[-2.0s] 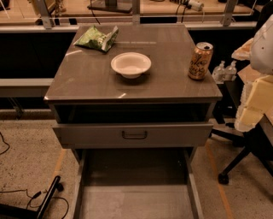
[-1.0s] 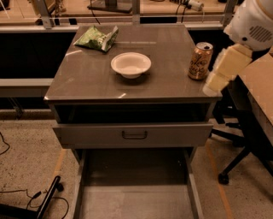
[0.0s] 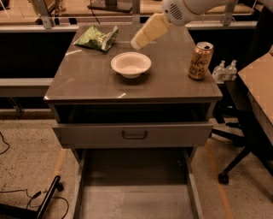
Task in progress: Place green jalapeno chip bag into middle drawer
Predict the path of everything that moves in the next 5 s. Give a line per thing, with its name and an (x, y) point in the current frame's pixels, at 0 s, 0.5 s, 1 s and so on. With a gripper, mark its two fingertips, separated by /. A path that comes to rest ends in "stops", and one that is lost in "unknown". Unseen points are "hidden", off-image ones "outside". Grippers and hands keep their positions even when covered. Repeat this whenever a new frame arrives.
robot gripper: (135, 45)/(166, 7) (125, 43)/(156, 7) (116, 40)/(147, 8) (111, 35)/(139, 7) (106, 30)/(132, 6) (102, 30)/(125, 7) (97, 31)/(119, 10) (93, 34)/(114, 13) (87, 39)/(108, 18) (84, 45)/(104, 23) (86, 52)/(105, 30)

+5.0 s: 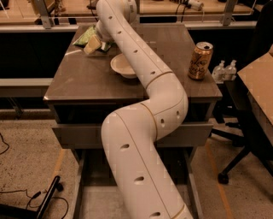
green jalapeno chip bag: (95, 39) (91, 38) (85, 38) (85, 38) (84, 39) (86, 38) (96, 36) (113, 31) (124, 21) (132, 10) (145, 6)
robot gripper: (86, 52)/(105, 30) (88, 54)/(105, 32) (89, 53)/(101, 34) (93, 48)/(101, 36) (98, 44)/(100, 39) (99, 39)/(100, 35) (106, 29)/(106, 25) (119, 16)/(118, 12) outside outside outside

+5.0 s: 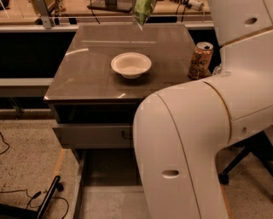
green jalapeno chip bag: (145, 6) (155, 7) (157, 10) (154, 14) (153, 15) (154, 13) (152, 7) (152, 7) (153, 9) (154, 10) (155, 9)

